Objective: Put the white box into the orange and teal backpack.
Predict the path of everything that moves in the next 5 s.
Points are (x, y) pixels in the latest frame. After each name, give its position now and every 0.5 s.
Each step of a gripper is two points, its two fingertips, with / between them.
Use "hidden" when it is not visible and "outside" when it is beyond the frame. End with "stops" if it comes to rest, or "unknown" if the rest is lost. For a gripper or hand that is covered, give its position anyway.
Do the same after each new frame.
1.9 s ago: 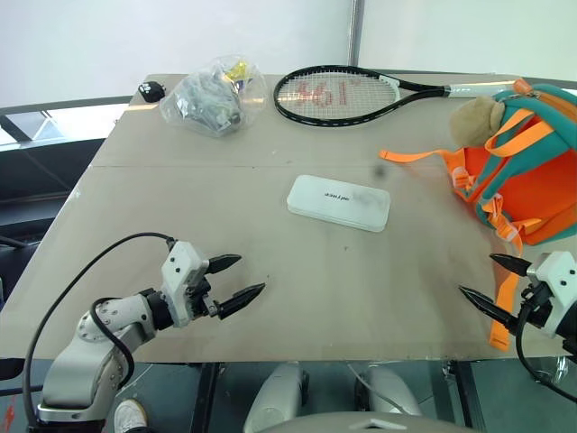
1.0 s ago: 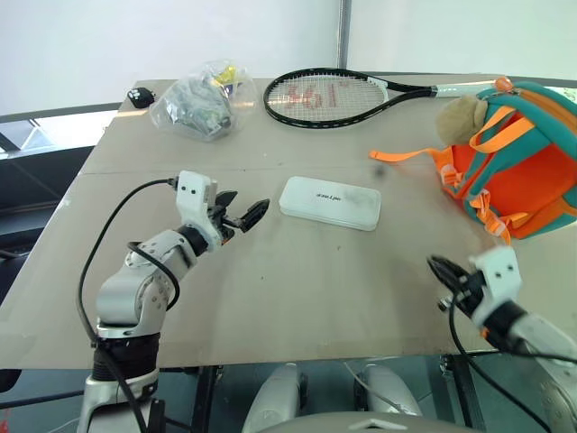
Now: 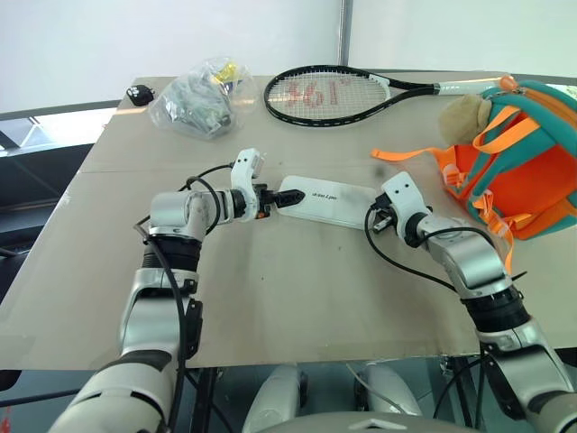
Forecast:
white box: (329, 203) (331, 194) (332, 186) (340, 176) (344, 166) (317, 143) (267, 120) (296, 138) hidden hidden hidden
orange and teal backpack: (521, 164) (521, 164) (521, 164) (521, 163) (520, 161) (477, 147) (408, 162) (411, 159) (404, 165) (397, 172) (369, 177)
plush hamster keychain: (466, 120) (466, 120) (466, 120) (466, 120) (466, 120) (413, 97) (357, 174) (371, 174) (352, 175) (333, 176) (305, 188)
left gripper: (306, 194)/(296, 200) (319, 200)/(309, 201) (333, 206)/(322, 202) (341, 203)/(330, 198) (344, 197)/(334, 191) (323, 171)/(314, 167) (274, 157)/(263, 155) (285, 180)/(272, 172) (323, 166)/(312, 162) (361, 151)/(351, 151) (330, 146)/(323, 151)
right gripper: (373, 226)/(379, 198) (390, 221)/(409, 199) (408, 216)/(439, 199) (440, 193)/(469, 178) (467, 164)/(489, 152) (407, 115)/(424, 114) (383, 187)/(394, 183) (402, 186)/(414, 180) (385, 190)/(398, 185) (369, 193)/(381, 189) (364, 185)/(376, 182)

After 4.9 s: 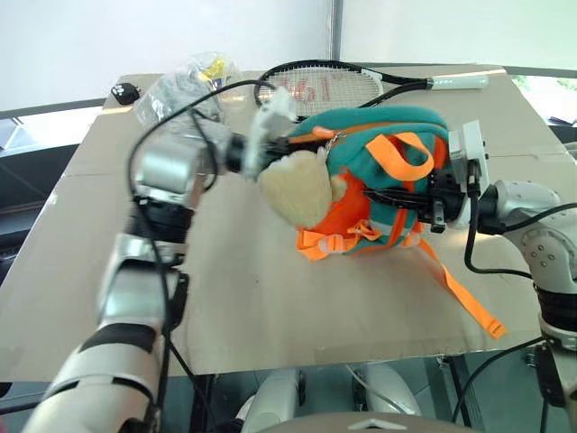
orange and teal backpack: (374, 179) (346, 171) (333, 157) (336, 151) (343, 149) (357, 139) (371, 129) (380, 123) (378, 125) (371, 118) (382, 121)
plush hamster keychain: (298, 188) (330, 191) (347, 172) (357, 160) (365, 164) (362, 150) (359, 136) (359, 128) (339, 128) (280, 143) (295, 185)
left gripper: (334, 138)/(325, 147) (316, 176)/(311, 168) (302, 127)/(307, 134) (309, 87)/(319, 110) (338, 140)/(331, 136) (346, 140)/(333, 135) (354, 140)/(334, 135) (369, 129)/(343, 126) (339, 124)/(325, 126) (274, 136)/(270, 141) (291, 181)/(285, 185)
right gripper: (362, 191)/(375, 189) (371, 162)/(381, 157) (374, 140)/(384, 135) (376, 132)/(385, 127) (377, 131)/(386, 126) (380, 129)/(389, 124) (383, 127)/(392, 121) (386, 125)/(395, 119) (388, 123)/(397, 117) (407, 96)/(416, 90) (430, 106)/(438, 97)

